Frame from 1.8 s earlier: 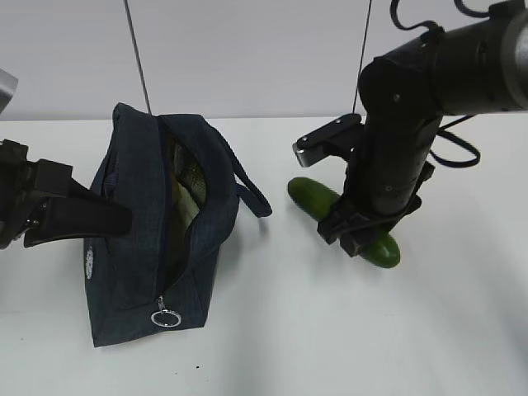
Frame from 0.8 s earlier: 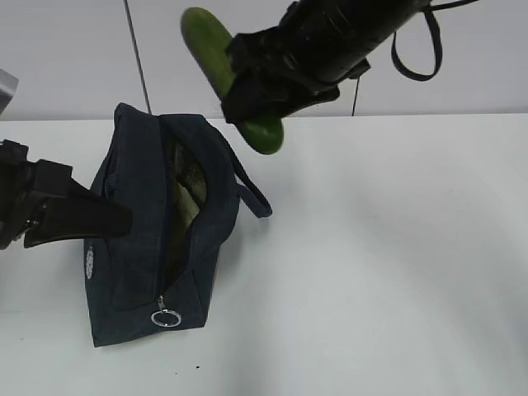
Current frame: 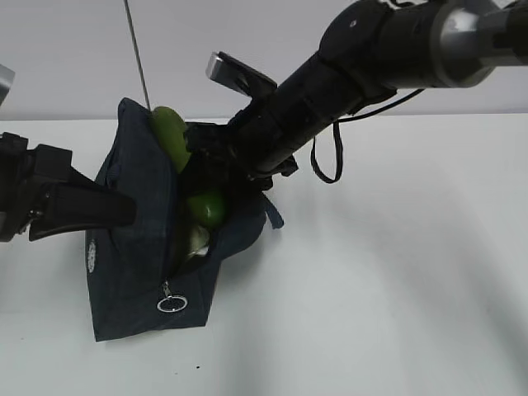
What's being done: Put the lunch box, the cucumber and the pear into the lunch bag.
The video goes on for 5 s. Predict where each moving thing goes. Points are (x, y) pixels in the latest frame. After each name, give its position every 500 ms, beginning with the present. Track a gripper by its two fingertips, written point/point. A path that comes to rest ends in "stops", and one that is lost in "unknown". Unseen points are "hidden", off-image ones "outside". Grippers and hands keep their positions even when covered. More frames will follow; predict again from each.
green cucumber: (188, 167) (185, 184) (186, 201) (191, 218) (195, 228) (195, 228) (198, 225) (232, 201) (265, 201) (274, 231) (271, 239)
dark blue lunch bag: (165, 221) (165, 221) (164, 222) (163, 223) (163, 223) (163, 223) (167, 218) (211, 191) (254, 187) (267, 211) (268, 214)
yellow pear: hidden hidden hidden hidden (169, 193) (169, 193) (170, 192) (202, 180) (238, 183) (254, 203) (265, 200)
pale green lunch box: (183, 233) (183, 233) (183, 233) (183, 233) (183, 233) (183, 233) (184, 224) (218, 194) (257, 190) (271, 216) (271, 225)
robot's left gripper: (133, 213)/(133, 213) (133, 212)/(134, 212) (134, 211)/(134, 211) (134, 211)/(134, 210) (134, 211)/(134, 210) (134, 211)/(134, 210) (133, 207)/(133, 207) (154, 188)/(154, 188) (208, 183)/(208, 183) (208, 197)/(209, 197) (210, 199)/(210, 198)
robot's right gripper: (182, 189)/(210, 193) (170, 212)/(199, 214) (143, 168)/(182, 172) (189, 118)/(227, 112) (219, 134)/(250, 125) (221, 177)/(250, 167) (236, 177)/(237, 177) (267, 126)/(268, 126) (310, 141)/(311, 140) (309, 166)/(310, 166) (282, 177)/(318, 160)

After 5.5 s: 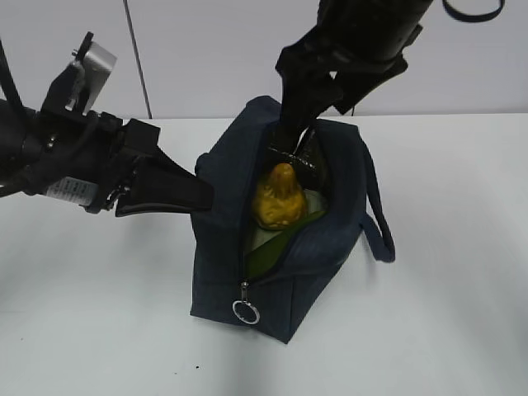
green cucumber: (279, 245) (270, 255) (261, 260) (261, 260) (260, 260) (260, 260) (262, 258) (266, 255) (268, 253) (272, 251) (277, 250)
dark blue lunch bag: (277, 218) (273, 223) (265, 227) (264, 226) (263, 226) (263, 226) (264, 225) (265, 223) (266, 222) (269, 220) (274, 219)
pale green lunch box: (280, 226) (276, 231) (271, 236) (271, 236) (269, 236) (267, 236) (268, 236) (269, 235) (271, 234) (274, 233) (278, 230)
robot's left gripper: (210, 200)/(212, 199) (208, 204)/(211, 203) (197, 216)/(210, 213) (203, 217)/(215, 218) (214, 216)/(228, 218) (220, 213)/(221, 213) (223, 208)/(223, 208) (226, 197)/(226, 197) (228, 192)/(228, 192) (232, 185)/(232, 185) (239, 183)/(239, 183)
robot's right gripper: (289, 128)/(330, 110) (279, 86)/(324, 74) (297, 262)/(329, 230) (284, 356)/(310, 308) (278, 370)/(302, 318) (259, 346)/(288, 304) (274, 358)/(301, 312) (268, 352)/(284, 323) (251, 350)/(264, 317) (268, 382)/(277, 342) (261, 371)/(270, 335)

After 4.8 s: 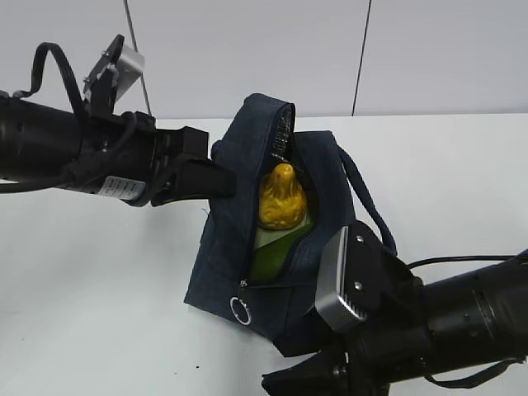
dark blue lunch bag: (271, 219) (276, 218) (280, 217) (280, 217) (283, 216) (284, 215) (283, 215) (283, 215) (283, 215) (278, 217) (272, 221)
robot's left gripper: (236, 184)/(236, 184) (241, 182)/(241, 182) (243, 181)/(243, 181) (243, 181)/(243, 181) (244, 182)/(245, 182) (245, 183)/(245, 183) (244, 184)/(244, 184) (244, 185)/(244, 185) (244, 185)/(244, 185) (241, 189)/(241, 189) (235, 201)/(236, 201)
robot's right gripper: (268, 389)/(275, 350) (256, 356)/(264, 324) (248, 373)/(256, 344) (248, 351)/(257, 324) (248, 332)/(256, 310) (251, 323)/(253, 317) (250, 323)/(252, 318) (248, 324)/(250, 319) (247, 322)/(247, 321) (242, 322)/(242, 322) (255, 288)/(255, 288)

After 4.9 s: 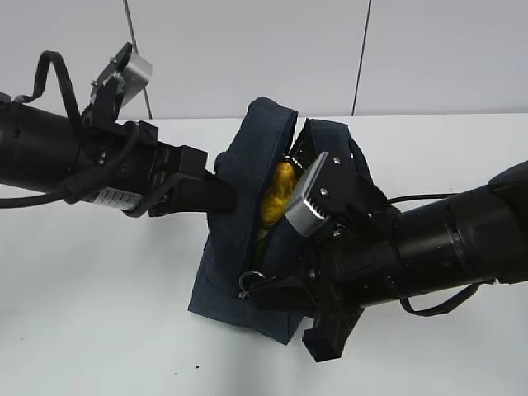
dark blue lunch bag: (272, 220) (270, 222) (270, 221) (270, 220) (270, 219) (267, 223) (267, 224) (267, 224) (270, 224) (272, 228) (273, 232)
robot's left gripper: (236, 200)/(237, 200) (228, 209)/(238, 208) (223, 228)/(239, 229) (228, 235)/(244, 237) (236, 242)/(238, 242) (228, 254)/(228, 254) (227, 256)/(228, 256) (226, 257)/(227, 257) (227, 259)/(227, 260) (228, 276)/(228, 276) (229, 281)/(229, 281)
robot's right gripper: (254, 297)/(254, 296) (260, 263)/(260, 263) (266, 231)/(266, 231) (259, 204)/(259, 204) (265, 172)/(266, 171) (278, 149)/(279, 149) (291, 120)/(291, 120) (276, 114)/(276, 114) (308, 87)/(309, 86) (322, 84)/(322, 84) (325, 88)/(325, 88)

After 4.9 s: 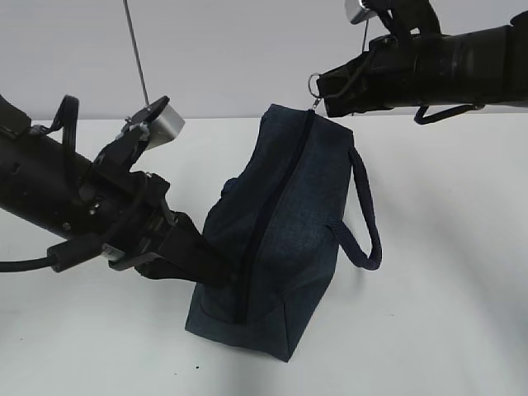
dark blue lunch bag: (273, 232) (275, 233) (276, 234) (276, 234) (275, 234) (274, 233) (273, 233) (275, 233) (277, 232) (278, 231) (274, 221)
robot's left gripper: (229, 279)/(229, 279) (232, 277)/(233, 277) (228, 258)/(248, 264) (232, 141)/(256, 130) (246, 125)/(267, 113) (279, 122)/(299, 112) (286, 127)/(290, 125) (293, 132)/(294, 131) (294, 125)/(296, 124) (297, 131)/(298, 131) (294, 121)/(296, 120)
robot's right gripper: (325, 85)/(326, 85) (324, 93)/(324, 93) (325, 90)/(325, 90) (325, 90)/(325, 90) (325, 90)/(325, 90) (325, 90)/(325, 90) (325, 90)/(326, 90) (329, 90)/(329, 90) (332, 86)/(332, 86) (330, 105)/(330, 105) (330, 123)/(330, 123)

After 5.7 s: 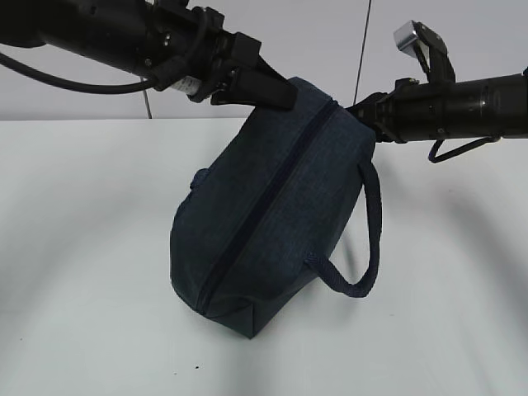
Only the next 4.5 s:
dark blue lunch bag: (269, 207) (273, 214) (271, 217) (259, 216) stops
robot's left gripper: (294, 97)/(295, 96) (293, 113)/(295, 112) (284, 124)/(298, 119) (259, 100)/(277, 102) (200, 84)/(220, 86) (111, 102)/(134, 104) (25, 58)/(52, 61) outside outside outside
robot's right gripper: (333, 122)/(333, 122) (332, 112)/(346, 114) (347, 85)/(365, 80) (367, 92)/(387, 87) (402, 134)/(425, 129) (454, 131)/(480, 125) (522, 112)/outside outside outside outside

